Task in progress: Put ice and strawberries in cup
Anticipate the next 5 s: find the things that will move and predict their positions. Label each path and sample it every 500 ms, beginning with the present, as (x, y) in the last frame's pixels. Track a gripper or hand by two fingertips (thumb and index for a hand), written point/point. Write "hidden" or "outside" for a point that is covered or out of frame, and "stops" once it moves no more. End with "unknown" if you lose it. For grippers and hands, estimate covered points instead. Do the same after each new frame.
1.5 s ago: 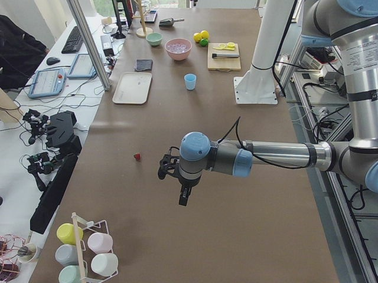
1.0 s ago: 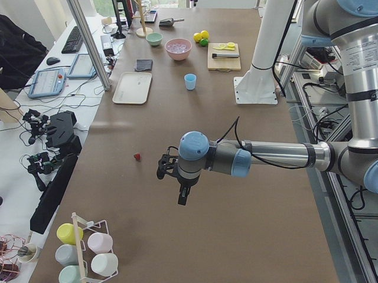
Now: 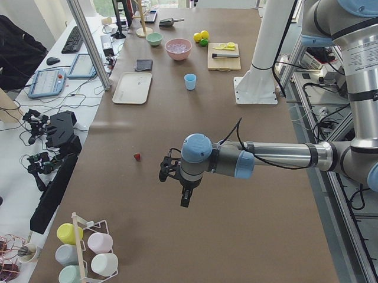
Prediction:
robot's right gripper: (193, 6)/(190, 1) (194, 6)/(190, 1) (194, 7)/(191, 2) (193, 7)/(190, 3) (189, 12)/(187, 7) (182, 23)/(182, 19) (181, 39)/(183, 33) (185, 47)/(184, 42) (184, 48)/(183, 43) (181, 48)/(179, 44) (180, 49)/(179, 45)

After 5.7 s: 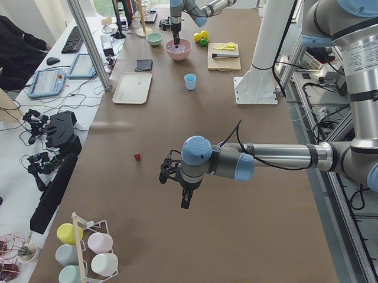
clear ice cube: (184, 50) (184, 50) (184, 50) (184, 50) (184, 50) (184, 50) (184, 50) (184, 49) (182, 48) (181, 47) (185, 59)
robot's right gripper: (175, 48)/(174, 44) (176, 48)/(175, 45) (178, 48)/(177, 45) (180, 48)/(177, 44) (181, 49)/(177, 44) (182, 50)/(179, 45) (182, 50)/(179, 46) (182, 50)/(180, 47) (182, 47)/(180, 43) (179, 46)/(178, 43) (183, 59)/(182, 55)

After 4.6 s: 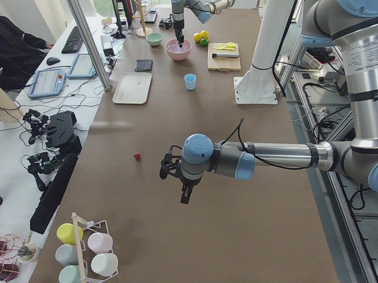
clear ice cube: (181, 47) (186, 61) (189, 68) (192, 74) hidden hidden hidden hidden hidden hidden hidden
green-handled reacher stick: hidden hidden hidden hidden hidden hidden hidden (41, 35) (31, 30) (20, 24) (19, 25)
hand on the left: outside outside outside outside outside outside outside (34, 60)/(39, 62) (24, 49)/(28, 52) (13, 37)/(17, 41) (15, 40)/(19, 44)
hand on the right: (50, 47)/(54, 45) (50, 48)/(53, 45) (50, 48)/(53, 45) (50, 48)/(53, 45) (50, 48)/(53, 45) (50, 48)/(53, 45) (46, 43)/(50, 42) (42, 37)/(45, 37) (31, 26)/(35, 26) (21, 17)/(26, 16) (20, 16)/(24, 15)
robot's right gripper: (179, 47)/(178, 44) (184, 61)/(183, 57) (192, 71)/(191, 67) (192, 75)/(191, 71) (192, 76)/(191, 72) (189, 73)/(188, 68) (182, 55)/(181, 51) (183, 46)/(180, 42) stops

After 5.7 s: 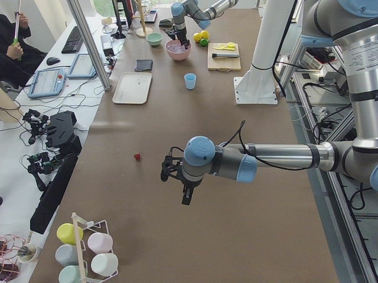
clear ice cube: (185, 48) (184, 47) (183, 46) (185, 57) (188, 71) hidden hidden hidden hidden hidden hidden
hand on the right: (18, 15)/(21, 14) (21, 17)/(25, 15) (25, 19)/(29, 17) (22, 16)/(24, 15) (16, 13)/(18, 12) (15, 17)/(17, 15) (13, 21)/(16, 19) (13, 29)/(15, 28) (15, 27)/(17, 26) (16, 22)/(19, 21) (18, 17)/(21, 15)
robot's left gripper: (185, 200)/(190, 179) (187, 200)/(191, 179) (187, 200)/(192, 179) (187, 200)/(192, 179) (186, 199)/(191, 179) (186, 199)/(191, 178) (186, 199)/(191, 179) (185, 200)/(190, 179) (177, 188)/(182, 168) (162, 163)/(169, 147) (141, 152)/(150, 140)
robot's right gripper: (185, 49)/(181, 45) (184, 48)/(182, 46) (182, 46)/(180, 44) (185, 56)/(183, 54) (187, 71)/(187, 69) (188, 77)/(187, 75) (188, 76)/(186, 71) (180, 52)/(177, 46) (176, 28)/(172, 23) (180, 18)/(176, 13) (181, 17)/(177, 12)

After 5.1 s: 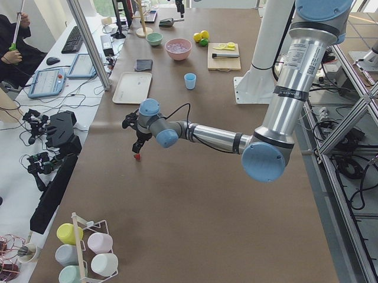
red strawberry: (137, 157) (137, 157) (137, 157) (137, 157) (137, 157) (137, 153) (139, 139) (148, 115) (166, 96) (182, 82) (193, 73)
green-handled reacher stick: (17, 28) (19, 32) (21, 36) (21, 34) (18, 27) (14, 21) (14, 21) (16, 20) (16, 22) (15, 24) (15, 26)
hand on the left: (15, 51)/(20, 54) (18, 57)/(22, 60) (20, 64)/(25, 67) (20, 58)/(25, 61) (18, 46)/(23, 49) (16, 35)/(21, 40) (14, 35)/(20, 40) (13, 35)/(19, 40) (15, 35)/(20, 40) (16, 36)/(22, 41) (18, 37)/(24, 42)
hand on the right: (19, 16)/(22, 14) (21, 12)/(24, 11) (23, 9)/(27, 8) (22, 14)/(25, 13) (17, 23)/(20, 22) (13, 29)/(16, 29) (12, 29)/(15, 29) (13, 28)/(15, 28) stops
robot's left gripper: (138, 153)/(147, 142) (134, 159)/(143, 149) (132, 160)/(142, 150) (132, 161)/(140, 153) (133, 161)/(140, 153) (134, 160)/(139, 154) (135, 154)/(138, 149) (146, 117)/(147, 112) (184, 85)/(184, 81) (194, 76)/(193, 73) (192, 76)/(192, 72)

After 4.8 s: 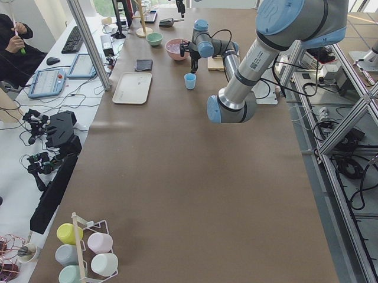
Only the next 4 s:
hand on the right: (14, 27)/(16, 28) (15, 25)/(17, 26) (16, 24)/(19, 24) (17, 24)/(20, 24) (16, 23)/(19, 23) (14, 21)/(17, 21) (13, 18)/(15, 18) stops
robot's left gripper: (193, 75)/(192, 71) (192, 77)/(192, 73) (188, 81)/(188, 71) (162, 95)/(167, 86) (150, 151)/(159, 136) (166, 191)/(172, 170) (174, 214)/(180, 192) (175, 219)/(181, 197) (174, 218)/(180, 196)
robot's right gripper: (181, 17)/(178, 12) (182, 17)/(178, 12) (182, 16)/(179, 11) (183, 14)/(180, 9) (184, 10)/(182, 5) (186, 7)/(184, 2) stops

